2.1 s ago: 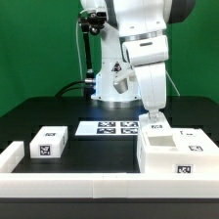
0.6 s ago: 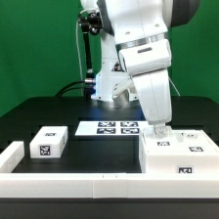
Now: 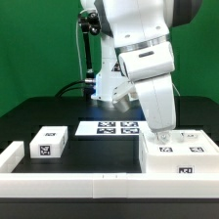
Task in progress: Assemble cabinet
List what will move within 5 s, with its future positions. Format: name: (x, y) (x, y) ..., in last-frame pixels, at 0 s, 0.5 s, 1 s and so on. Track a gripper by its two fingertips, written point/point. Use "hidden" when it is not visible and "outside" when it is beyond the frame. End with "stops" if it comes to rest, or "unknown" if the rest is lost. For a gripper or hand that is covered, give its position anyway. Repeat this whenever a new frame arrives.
gripper: (163, 140)/(162, 138) (163, 134)/(160, 124) (162, 128)/(159, 117) (161, 115)/(163, 108) (160, 111)/(173, 104) (159, 112)/(188, 106) (158, 114)/(189, 108) (158, 115)/(190, 110) (146, 126)/(178, 121) (148, 131)/(180, 127) (156, 136)/(189, 134)

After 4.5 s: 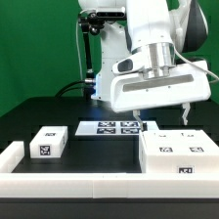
white cabinet door: (164, 143) (164, 143) (164, 143) (164, 143) (164, 143) (164, 143) (164, 141) (163, 130) (163, 127) (166, 128) (167, 124)
white cabinet body: (180, 153) (180, 153) (180, 153) (180, 153) (180, 153) (180, 153) (180, 151) (179, 141) (179, 137) (181, 135) (182, 132)
gripper: (148, 131)/(180, 127) (156, 136)/(189, 134) (152, 141)/(185, 139) (152, 150)/(185, 148) (159, 150)/(184, 148) (163, 150)/(174, 149) (163, 149)/(174, 149) (166, 119)/(177, 118) (168, 113)/(180, 111) (170, 104)/(182, 103) (172, 94)/(184, 93)

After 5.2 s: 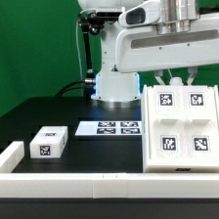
white cabinet door: (167, 122) (165, 126) (167, 128) (167, 129) (166, 130) (167, 132) (168, 135) (167, 136) (167, 142) (166, 143) (165, 143)
white cabinet body: (182, 131) (180, 132) (182, 134) (182, 135) (182, 135) (182, 136) (183, 137) (183, 139) (183, 142) (182, 142) (181, 142)
gripper: (171, 94)/(183, 93) (169, 95)/(181, 94) (170, 97)/(183, 96) (170, 98)/(183, 97) (170, 88)/(182, 87) (172, 94)/(185, 93) (173, 94)/(187, 93) (173, 94)/(187, 94) (176, 98)/(190, 98) (162, 87)/(203, 85) (159, 79)/(200, 77)

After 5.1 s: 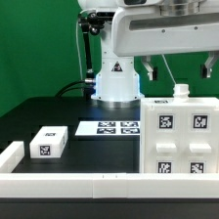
white cabinet top block: (49, 142) (49, 142) (49, 142) (49, 142) (49, 142) (49, 142) (49, 142) (49, 142) (50, 142) (51, 142) (58, 133)
gripper: (158, 79)/(200, 77) (123, 83)/(162, 80) (116, 90)/(154, 88) (88, 101)/(123, 100) (61, 112)/(95, 111) (53, 114)/(87, 113) (33, 126)/(64, 125) (34, 134)/(65, 132) (36, 140)/(66, 139) (38, 140)/(64, 140) (41, 136)/(68, 135)

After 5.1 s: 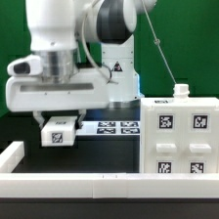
white cabinet top block: (60, 131) (77, 113) (94, 98) (111, 84) (142, 75) (177, 69) (184, 71) (184, 75) (184, 84) stops
gripper: (47, 129)/(74, 128) (64, 111)/(92, 110) (81, 89)/(112, 88) (97, 79)/(129, 77) (121, 62)/(156, 61) (158, 65)/(194, 64) (162, 70)/(199, 70) (159, 74)/(195, 74) (162, 82)/(198, 82) (162, 83)/(198, 83) (158, 84)/(201, 83)

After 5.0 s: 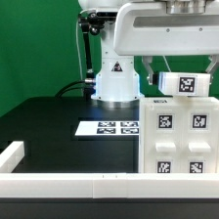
gripper: (158, 84)/(201, 83) (159, 84)/(202, 84) (162, 84)/(199, 84) (162, 84)/(199, 84) (162, 84)/(199, 85) (169, 84)/(200, 86) (178, 83)/(190, 87) (183, 84)/(187, 88) (183, 67)/(197, 69) (173, 69)/(206, 68) (170, 66)/(215, 62)

